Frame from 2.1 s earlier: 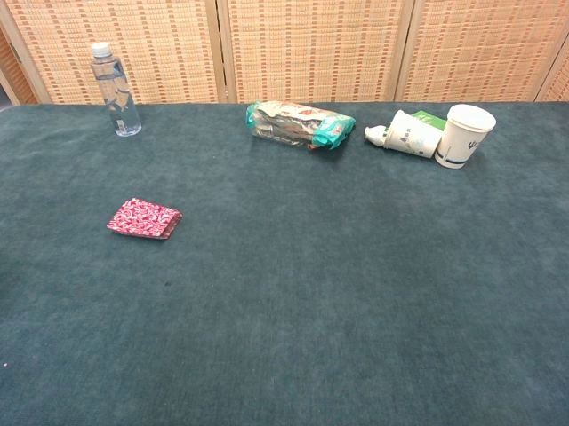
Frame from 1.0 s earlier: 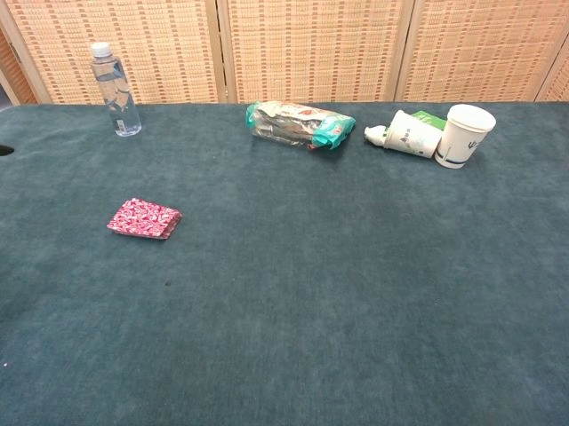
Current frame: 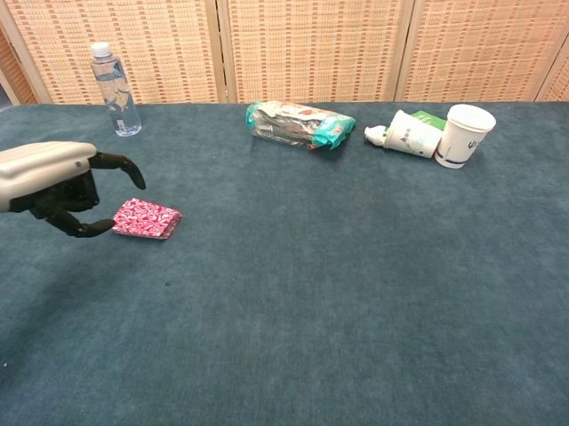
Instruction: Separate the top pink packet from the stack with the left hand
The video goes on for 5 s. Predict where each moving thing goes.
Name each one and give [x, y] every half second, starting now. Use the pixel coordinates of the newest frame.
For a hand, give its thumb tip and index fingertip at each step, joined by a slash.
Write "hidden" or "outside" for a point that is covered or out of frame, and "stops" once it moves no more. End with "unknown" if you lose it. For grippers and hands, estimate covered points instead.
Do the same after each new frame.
pink patterned packet: [143, 217] [143, 217] [143, 217] [143, 217] [143, 217] [140, 217] [101, 219] [37, 235] [20, 247] stops
left robot hand: [114, 223]/[144, 188] [143, 232]/[170, 194] [151, 237]/[175, 200] [144, 238]/[166, 204] [136, 233]/[159, 200] [132, 234]/[152, 206] [92, 236]/[113, 203] [24, 254]/[49, 219] [11, 257]/[39, 219] [35, 238]/[69, 186] [102, 237]/[136, 183]

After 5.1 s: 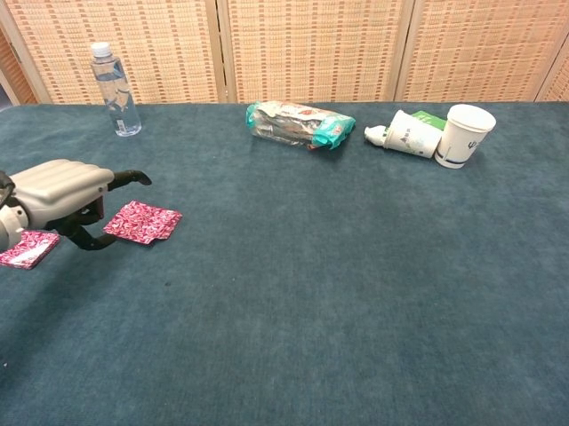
pink patterned packet: [140, 222] [140, 222] [141, 221] [144, 220] [144, 220] [143, 219] [136, 218] [90, 225] [35, 236] hidden hidden
left robot hand: [116, 237]/[150, 184] [138, 242]/[169, 194] [151, 240]/[179, 200] [150, 239]/[179, 204] [145, 240]/[171, 209] [144, 238]/[167, 209] [136, 236]/[160, 206] [87, 244]/[114, 211] [29, 258]/[62, 221] outside outside

